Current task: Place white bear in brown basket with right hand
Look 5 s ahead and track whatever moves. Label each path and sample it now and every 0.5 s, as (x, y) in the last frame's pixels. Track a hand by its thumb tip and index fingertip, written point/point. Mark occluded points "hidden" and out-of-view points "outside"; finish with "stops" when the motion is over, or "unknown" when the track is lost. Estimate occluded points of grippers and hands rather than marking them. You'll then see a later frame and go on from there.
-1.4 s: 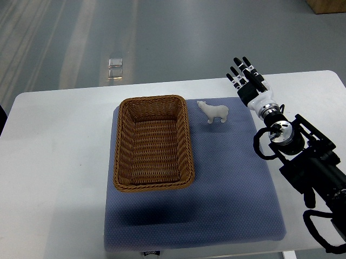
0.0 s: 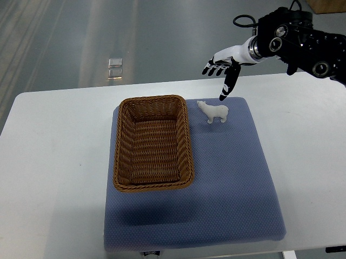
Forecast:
white toy bear: (214, 112) (214, 112) (214, 112) (213, 109) (219, 65) (190, 62) (168, 90) (162, 116) (163, 125) (162, 129) (162, 131)
right robot hand: (221, 99)/(204, 73) (216, 114)/(204, 87) (211, 121)/(203, 98) (209, 118)/(205, 98) (213, 75)/(210, 54) (186, 73)/(181, 50) (164, 101)/(159, 79) (157, 127)/(154, 106) (159, 136)/(155, 113) (160, 142)/(150, 114) (151, 130)/(141, 98)

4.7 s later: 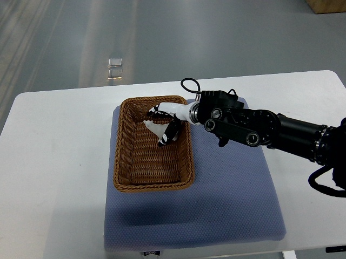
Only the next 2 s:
right robot hand: (160, 145)/(148, 114) (149, 116)/(141, 83) (166, 74)/(169, 45) (235, 58)/(232, 39) (248, 67)/(243, 51)

